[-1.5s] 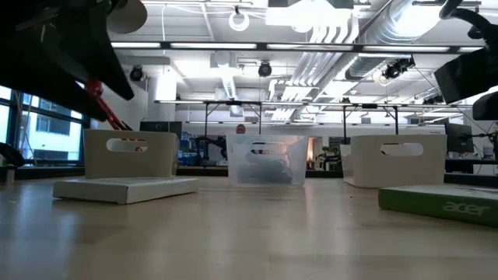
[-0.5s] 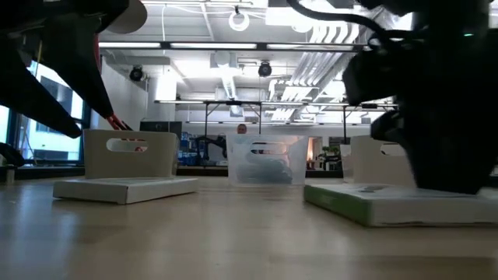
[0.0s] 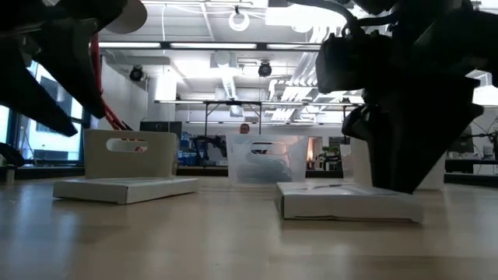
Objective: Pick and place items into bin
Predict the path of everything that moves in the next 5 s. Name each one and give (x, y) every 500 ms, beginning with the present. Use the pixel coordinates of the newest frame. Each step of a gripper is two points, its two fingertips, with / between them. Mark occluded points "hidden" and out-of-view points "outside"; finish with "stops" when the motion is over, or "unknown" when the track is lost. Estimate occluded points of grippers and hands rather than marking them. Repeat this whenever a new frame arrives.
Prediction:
white and green Acer card reader box: (343, 200) (334, 199) (324, 199) (318, 198) stops
flat white cardboard box: (126, 189) (126, 189) (126, 189) (126, 189) (126, 189) (126, 189) (127, 189) (122, 190) (107, 190) (91, 189) (75, 189)
robot's left gripper: (97, 99)/(72, 112) (87, 78)/(65, 79) (165, 38)/(153, 18) (177, 55)/(169, 30) (221, 74)/(224, 45) (231, 139)/(242, 115) (236, 161)/(250, 140) (230, 170)/(243, 149) (167, 198)/(174, 179) (104, 170)/(107, 159) (188, 145)/(198, 129)
robot's right gripper: (399, 197)/(384, 198) (379, 195)/(365, 194) (350, 183)/(339, 183) (413, 205)/(395, 201) (395, 200)/(378, 197) (405, 203)/(385, 199) (389, 197)/(368, 193) (386, 210)/(369, 205) (376, 202)/(361, 197) (374, 201)/(358, 195) (361, 171)/(346, 168)

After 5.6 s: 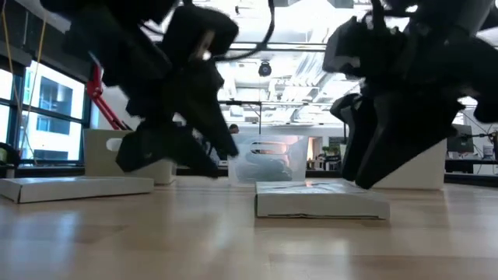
white and green Acer card reader box: (318, 198) (317, 198) (317, 198) (317, 198) (317, 196) (335, 200) (338, 201) (339, 200) (340, 199) (341, 198) (340, 189)
robot's left gripper: (220, 156)/(233, 138) (235, 179)/(251, 160) (241, 169)/(257, 149) (244, 168)/(259, 149) (239, 173)/(255, 155) (261, 193)/(279, 175) (253, 192)/(269, 173) (237, 195)/(253, 177) (248, 189)/(266, 172) (270, 174)/(288, 155) (282, 160)/(300, 137)
robot's right gripper: (358, 184)/(345, 181) (357, 177)/(345, 175) (344, 163)/(333, 163) (349, 187)/(338, 185) (353, 191)/(342, 189) (361, 199)/(348, 195) (372, 203)/(358, 199) (376, 207)/(362, 202) (376, 208)/(363, 202) (375, 208)/(362, 202) (372, 206)/(359, 200)

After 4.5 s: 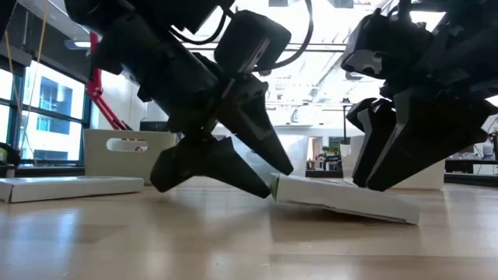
white and green Acer card reader box: (341, 198) (340, 189) (340, 180) (339, 171) (339, 171) (338, 173) (337, 173) (337, 174) (337, 172) stops
robot's left gripper: (270, 174)/(288, 155) (282, 160)/(300, 137) (296, 145)/(313, 121) (295, 146)/(312, 123) (295, 146)/(312, 122) (299, 140)/(309, 127) (299, 140)/(308, 127) (299, 140)/(307, 128) (301, 137)/(309, 126) stops
robot's right gripper: (375, 208)/(362, 202) (372, 206)/(359, 200) (364, 201)/(351, 195) (360, 197)/(347, 192) (359, 196)/(346, 191) (359, 195)/(346, 190) (359, 195)/(345, 189) (359, 194)/(345, 189) (357, 160)/(343, 158) (358, 161)/(344, 159) (374, 117)/(360, 117)

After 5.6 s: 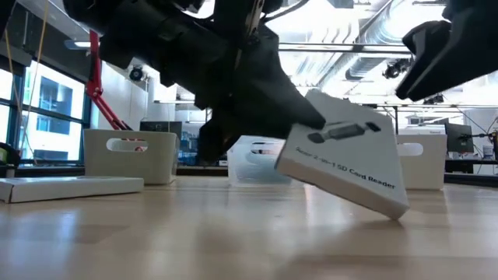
white and green Acer card reader box: (342, 152) (350, 114) (312, 74) (274, 34) (216, 44) (175, 53) (152, 69) (138, 83) (127, 94) (129, 106) (131, 118)
robot's left gripper: (315, 119)/(319, 112) (328, 79)/(331, 72) (309, 12)/(310, 7) outside (206, 26)/(206, 25) (163, 37)/(164, 37) (145, 44)/(146, 44) (125, 70)/(126, 70) (118, 77)/(119, 77) (115, 84)/(116, 84) (128, 106)/(129, 106)
robot's right gripper: (408, 97)/(396, 97) (416, 106)/(406, 106) (423, 116)/(415, 115) (422, 115)/(414, 114) (419, 113)/(412, 112) (416, 109)/(408, 109) (414, 107)/(407, 108) (414, 106)/(406, 107) (410, 103)/(403, 104) (408, 100)/(401, 102) (413, 98)/(405, 100)

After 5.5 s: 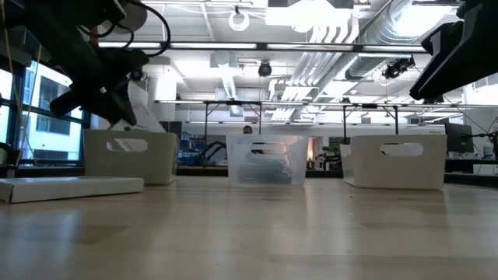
white and green Acer card reader box: (134, 131) (128, 146) (127, 150) (127, 151) (125, 152) (122, 152) (123, 152) (124, 153) (124, 160) hidden hidden
robot's left gripper: (127, 116)/(132, 114) (123, 120)/(132, 117) (128, 113)/(138, 107) (122, 137)/(131, 135) (124, 132)/(128, 131) (116, 135)/(119, 135) (139, 126)/(139, 126) (139, 135)/(140, 135) (114, 144)/(123, 145) (131, 116)/(141, 115) (140, 80)/(138, 70)

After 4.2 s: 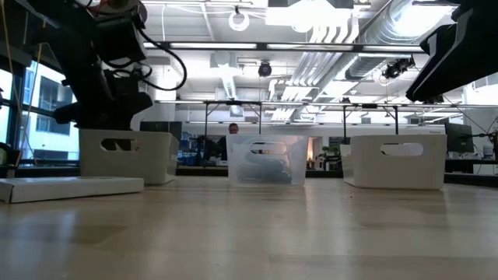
flat white cardboard box: (59, 189) (59, 189) (59, 189) (59, 189) (59, 189) (59, 189) (59, 189) (64, 189) (78, 189) (97, 189) (119, 190)
robot's left gripper: (112, 144)/(123, 144) (145, 93)/(151, 90) (118, 69)/(108, 54) (22, 91)/outside (0, 111)/outside (23, 112)/outside (37, 143)/(26, 146) (36, 168)/(25, 172) (59, 168)/(50, 172) (85, 172)/(77, 176) (86, 175)/(77, 180)
robot's right gripper: (415, 97)/(407, 98) (417, 98)/(408, 99) (415, 96)/(407, 98) (388, 47)/(377, 55) (283, 45)/(280, 64) (137, 109)/(147, 118) (112, 102)/(126, 107) (122, 116)/(134, 118) (158, 152)/(169, 149) (162, 149)/(174, 146) (189, 183)/(196, 177)

